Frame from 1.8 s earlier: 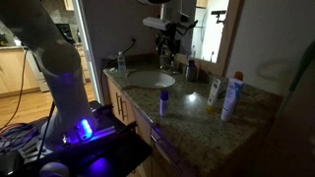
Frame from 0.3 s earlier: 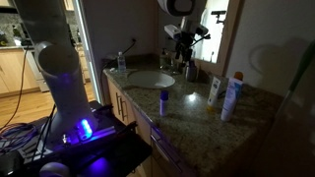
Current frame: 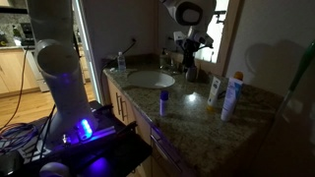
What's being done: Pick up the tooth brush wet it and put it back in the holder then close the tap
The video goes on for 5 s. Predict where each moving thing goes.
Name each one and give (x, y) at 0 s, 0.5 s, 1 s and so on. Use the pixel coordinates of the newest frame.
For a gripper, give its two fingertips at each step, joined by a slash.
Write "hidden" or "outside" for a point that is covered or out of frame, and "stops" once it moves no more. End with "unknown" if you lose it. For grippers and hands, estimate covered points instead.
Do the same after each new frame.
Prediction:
purple toothbrush: (191, 70) (191, 70) (191, 70) (191, 70) (191, 70) (191, 70) (190, 70) (191, 68) (191, 49) (191, 41) (190, 58)
gripper: (185, 72)/(183, 65) (188, 69)/(189, 62) (188, 68)/(193, 61) (188, 66)/(196, 60) (183, 66)/(191, 61) (184, 66)/(189, 62) (186, 65)/(187, 64) (188, 64)/(188, 63) (194, 45)/(194, 45) (182, 29)/(182, 29) (177, 53)/(177, 53)

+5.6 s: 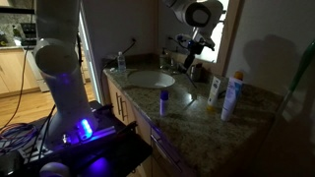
purple toothbrush: (190, 79) (191, 87) (186, 93) (185, 94) (185, 94) (185, 94) (185, 94) (184, 90) (180, 72) (170, 63) (163, 70)
gripper: (183, 73)/(184, 73) (183, 84)/(183, 84) (182, 84)/(186, 81) (192, 84)/(197, 79) (189, 92)/(194, 87) (187, 99)/(193, 93) (190, 99)/(194, 95) (191, 98)/(192, 97) (189, 74)/(189, 74) (182, 67)/(182, 67) (172, 73)/(172, 73)

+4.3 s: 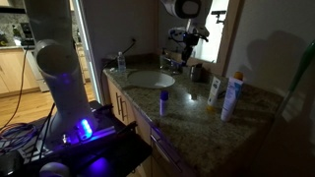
purple toothbrush: (173, 61) (164, 68) (163, 74) (163, 75) (165, 76) stops
gripper: (183, 66)/(184, 66) (173, 73)/(173, 72) (172, 76)/(172, 75) (167, 79)/(168, 79) (171, 79)/(172, 79) (175, 78)/(176, 77) stops

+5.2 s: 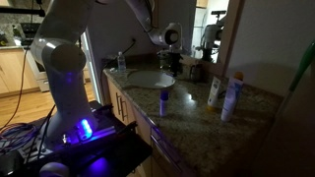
purple toothbrush: (166, 74) (171, 73) (182, 72) (188, 80) (192, 86) (191, 88) stops
gripper: (174, 76)/(175, 76) (180, 74)/(181, 74) (190, 73)/(191, 72) (193, 83)/(194, 82) (199, 92)/(200, 92) (197, 94)/(199, 93) (193, 91)/(198, 88) (188, 88)/(195, 84) (183, 85)/(191, 82) (183, 88)/(190, 85) (186, 87)/(189, 85)

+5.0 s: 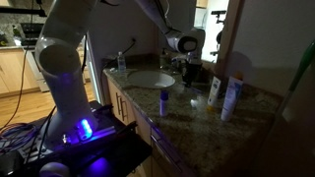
purple toothbrush: (193, 88) (195, 85) (194, 76) (189, 62) (183, 53) (185, 56) (189, 60) (193, 64) (194, 67) (195, 70) (195, 71)
gripper: (186, 87)/(189, 85) (188, 85)/(188, 85) (186, 73)/(186, 73) (181, 57)/(181, 57) (175, 47)/(176, 47) (179, 50)/(179, 50) (188, 51)/(189, 51) (189, 56)/(189, 56) (190, 58)/(192, 58) (189, 57)/(197, 56) (185, 54)/(195, 51)

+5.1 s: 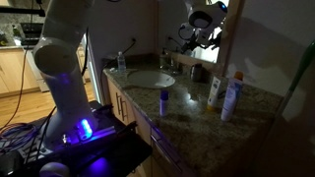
gripper: (182, 54)/(191, 51) (175, 58)/(182, 54) (173, 64)/(177, 59) (174, 67)/(176, 62) (171, 71)/(169, 66) (170, 74)/(168, 68) (171, 80)/(168, 73) (171, 80)/(168, 75) (171, 78)/(170, 76) (171, 72)/(171, 71) (172, 49)/(172, 49)

